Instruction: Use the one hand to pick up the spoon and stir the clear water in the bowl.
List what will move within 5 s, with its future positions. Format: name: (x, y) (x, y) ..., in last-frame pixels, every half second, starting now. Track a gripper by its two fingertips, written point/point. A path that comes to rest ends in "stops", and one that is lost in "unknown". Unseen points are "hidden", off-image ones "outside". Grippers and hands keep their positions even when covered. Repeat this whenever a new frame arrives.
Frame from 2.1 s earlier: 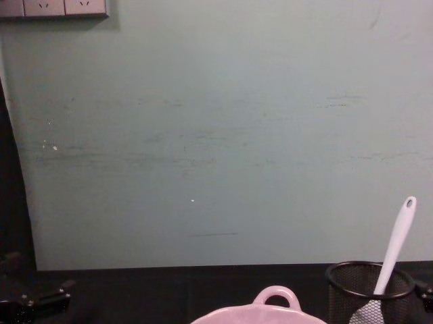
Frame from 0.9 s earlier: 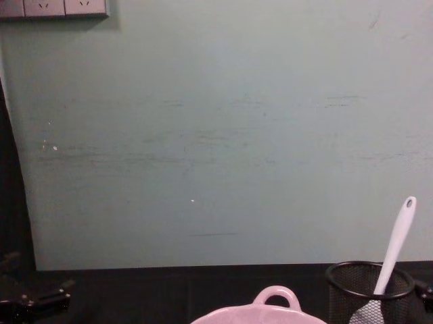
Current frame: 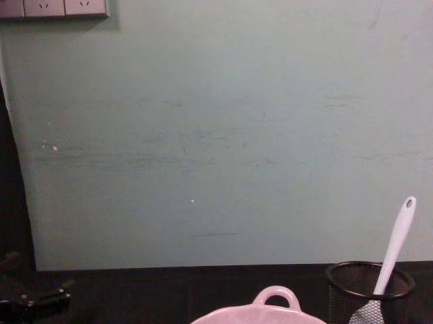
white silicone spatula: (384, 273) (384, 273) (384, 273) (384, 273) (383, 267) (380, 251) (376, 227) (371, 183) (371, 180) (365, 180) (333, 176)
robot's right gripper: outside (408, 235)/outside (382, 212)/(408, 241) (380, 203)/(399, 229) (387, 211)/(397, 224) (392, 212)/(396, 214) (378, 159)/(382, 160) (364, 112)/(368, 112) (365, 114)/(369, 113) (365, 115)/(369, 114) (330, 107)/(334, 106)

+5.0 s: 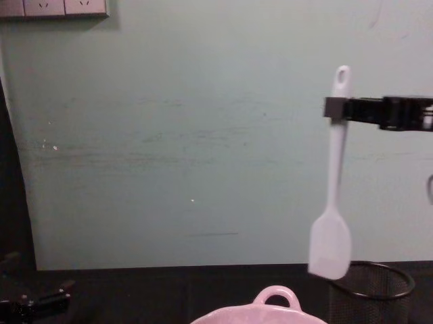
white silicone spatula: (333, 176) (302, 221) (271, 267) (239, 283) (256, 270) (274, 270) (254, 280) (232, 273) (270, 265) (268, 279) (227, 282)
robot's right gripper: (330, 107)/(334, 106) (276, 167)/(280, 165) (255, 218)/(259, 215) (230, 222)/(235, 219) (246, 209)/(251, 207) (274, 213)/(278, 210) (230, 229)/(235, 225) (210, 216)/(215, 214) (261, 207)/(267, 205) (261, 220)/(266, 217) (214, 222)/(219, 219)

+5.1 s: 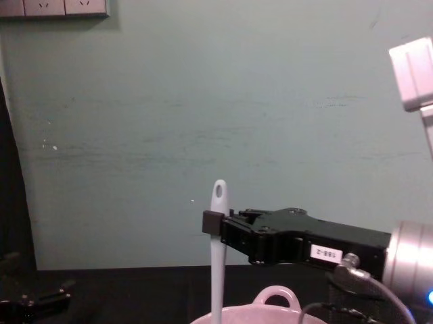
white silicone spatula: (217, 282) (222, 283) (228, 283) (233, 283) (233, 269) (283, 259) (265, 276) (229, 281) (252, 267) (269, 270) (226, 285)
robot's right gripper: (207, 219)/(213, 217) (248, 210)/(253, 207) (270, 217)/(276, 214) (218, 224)/(224, 220) (222, 211)/(228, 209) (274, 202)/(279, 199) (251, 220)/(257, 217) (208, 219)/(214, 216) (246, 208)/(252, 206) (265, 211)/(271, 208) (205, 230)/(211, 226)

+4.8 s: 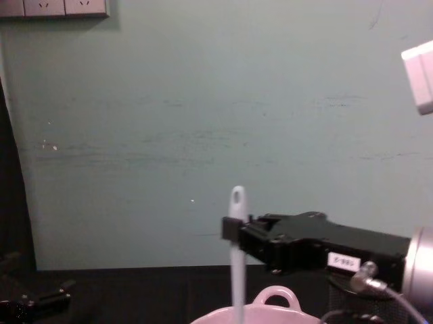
white silicone spatula: (238, 286) (207, 283) (260, 264) (269, 270) (231, 278) (233, 269) (287, 257) (227, 289) (219, 253) (263, 182) (336, 153)
robot's right gripper: (228, 226)/(234, 222) (194, 222)/(200, 219) (251, 208)/(257, 206) (269, 209)/(275, 206) (208, 222)/(214, 220) (225, 210)/(231, 208) (278, 201)/(284, 199) (215, 228)/(221, 225) (203, 192)/(209, 189) (262, 101)/(268, 100) (333, 85)/(339, 85)

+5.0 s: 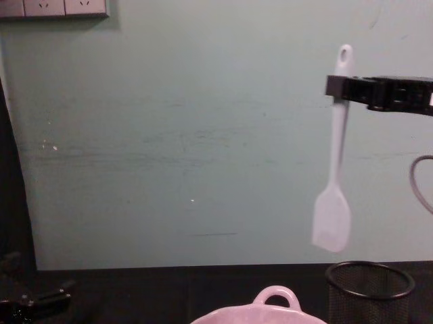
white silicone spatula: (336, 153) (373, 182) (372, 240) (373, 251) (375, 260) (377, 261) (378, 262) (385, 268) (388, 271) stops
robot's right gripper: (333, 85)/(339, 85) (366, 119)/(372, 118) (364, 176)/(370, 176) (371, 195)/(376, 196) (379, 198)/(383, 200) (380, 199)/(385, 200) (381, 203)/(385, 204) (389, 214)/(393, 216) (394, 220)/(399, 222) (394, 221)/(399, 222) (388, 219)/(400, 224)

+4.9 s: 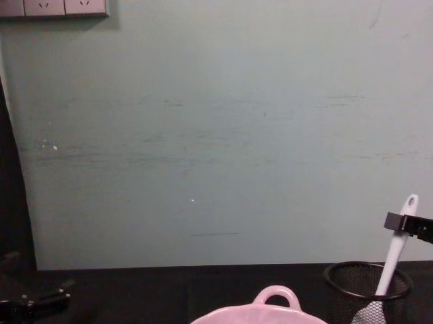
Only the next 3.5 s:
robot's right gripper: (391, 220)/(399, 224) (384, 218)/(409, 228) (409, 232)/outside outside (431, 290)/outside (422, 286)/outside stops

